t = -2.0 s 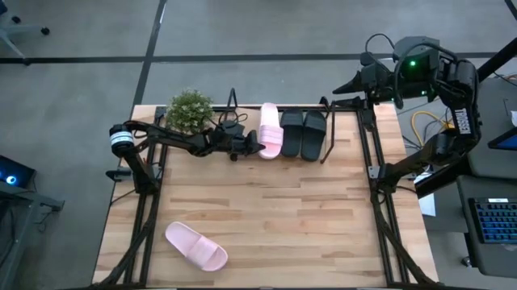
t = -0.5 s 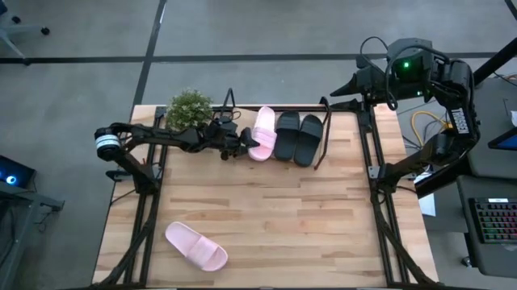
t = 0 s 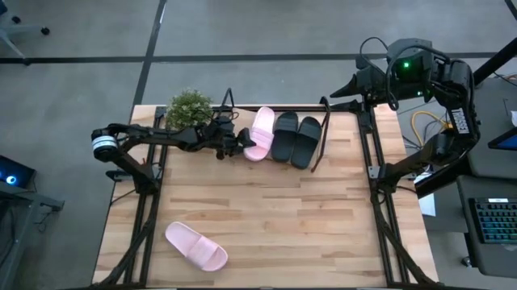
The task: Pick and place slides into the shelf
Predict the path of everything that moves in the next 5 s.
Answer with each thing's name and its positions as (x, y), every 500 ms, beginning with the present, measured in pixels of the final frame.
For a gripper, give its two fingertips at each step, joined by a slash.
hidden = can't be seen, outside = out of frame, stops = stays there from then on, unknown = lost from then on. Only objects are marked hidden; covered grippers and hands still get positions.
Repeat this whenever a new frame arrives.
robot's left gripper: (248, 147)/(255, 142) (244, 146)/(251, 141) (239, 146)/(248, 143) (235, 145)/(244, 142) (239, 132)/(247, 129) (247, 104)/(244, 105) (242, 123)/(233, 127) (210, 149)/(201, 152) (196, 167)/(195, 170) (191, 184)/(192, 188) (186, 208)/(190, 215)

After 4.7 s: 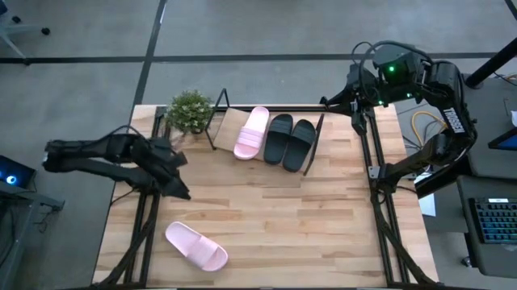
robot's left gripper: (190, 194)/(193, 199) (185, 217)/(190, 224) (186, 232)/(192, 238) (195, 246)/(201, 252) (198, 252)/(203, 258) (183, 242)/(189, 248) (165, 222)/(172, 228) (167, 227)/(175, 233) (166, 231)/(173, 237) (169, 234)/(174, 238) (172, 235)/(172, 236)

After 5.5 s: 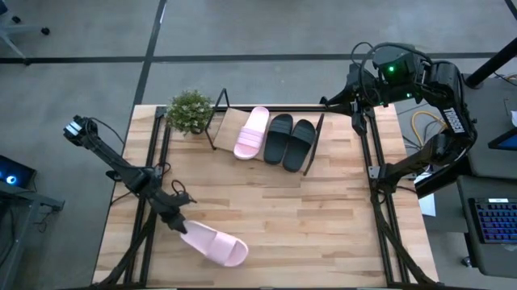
pink slide sandal: (214, 243) (224, 235) (229, 238) (248, 225) (266, 211) (272, 193) (271, 173) (271, 155) (270, 137) (259, 129) (250, 123)
robot's left gripper: (185, 233)/(185, 233) (193, 229)/(193, 229) (197, 228)/(197, 228) (215, 202)/(214, 203) (236, 192)/(236, 193) (240, 166)/(241, 167) (242, 143)/(242, 144) (250, 121)/(250, 122) (247, 109)/(247, 110) (238, 102)/(238, 103) (229, 96)/(229, 97)

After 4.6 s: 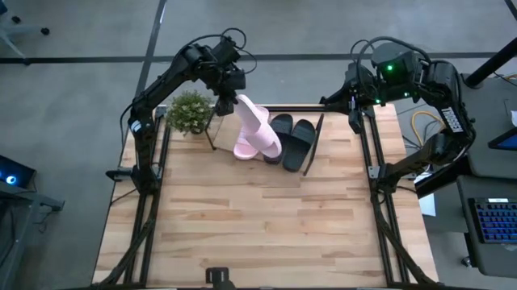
pink slide sandal: (257, 127) (248, 122) (243, 118) (239, 115) (235, 112) (235, 112) (241, 118) (246, 124) (256, 130) (267, 134) (265, 132)
robot's left gripper: (236, 100)/(236, 101) (228, 95)/(228, 97) (221, 89)/(221, 90) (219, 90)/(220, 92) (211, 81)/(211, 82) (217, 88)/(217, 89) (221, 95)/(221, 96) (223, 98)/(223, 100) (234, 102)/(234, 103) (245, 104)/(245, 105) (244, 104)/(244, 105)
robot's right gripper: (323, 108)/(323, 103) (316, 109)/(317, 105) (315, 109)/(316, 105) (315, 109)/(315, 105) (313, 112)/(313, 108) (304, 101)/(304, 97) (298, 120)/(296, 110) (280, 125)/(282, 114) (269, 115)/(272, 105) (266, 124)/(269, 115) (262, 125)/(266, 116)

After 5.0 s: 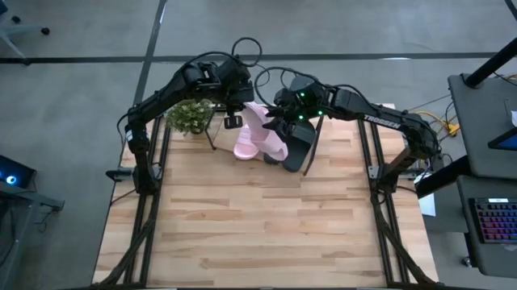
pink slide sandal: (265, 132) (268, 130) (271, 129) (271, 128) (273, 126) (274, 123) (277, 116) (267, 107) (266, 102) (265, 96) (266, 93)
robot's left gripper: (244, 104)/(244, 105) (245, 103)/(245, 104) (248, 102)/(248, 103) (249, 102)/(249, 103) (248, 102)/(248, 103) (249, 98)/(250, 105) (238, 89)/(240, 97) (221, 90)/(225, 98) (220, 103)/(224, 112) (220, 118)/(225, 126) (225, 128)/(229, 135)
robot's right gripper: (262, 125)/(266, 116) (266, 121)/(270, 111) (264, 123)/(268, 112) (263, 124)/(267, 115) (265, 120)/(266, 118) (267, 117)/(268, 114) (271, 110)/(272, 108) (264, 98)/(265, 97) (266, 82)/(268, 82) (268, 85)/(269, 85) (273, 81)/(273, 82)

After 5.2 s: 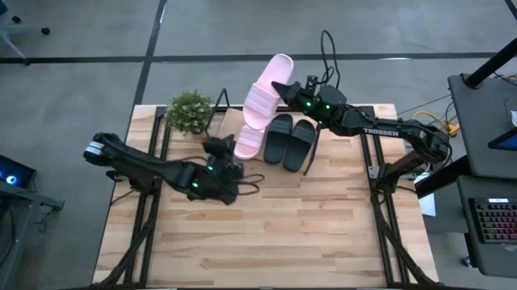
pink slide sandal: (267, 93) (264, 97) (262, 102) (259, 109) (254, 114) (252, 116) (252, 114) (250, 112) (247, 110) (244, 110) (242, 113)
robot's left gripper: (233, 135)/(235, 140) (238, 137)/(240, 141) (236, 133)/(239, 138) (238, 135)/(240, 140) (240, 137)/(241, 141) (240, 135)/(242, 140) (242, 137)/(243, 138) (241, 135)/(241, 136) (237, 132)/(237, 133) (229, 127)/(230, 127) (229, 131)/(230, 132)
robot's right gripper: (273, 82)/(273, 83) (271, 85)/(271, 87) (268, 91)/(268, 92) (264, 98)/(264, 99) (261, 101)/(261, 102) (257, 105)/(258, 107) (257, 107)/(257, 109) (254, 105)/(256, 108) (255, 101)/(257, 103) (273, 79)/(274, 80) (309, 73)/(311, 71)

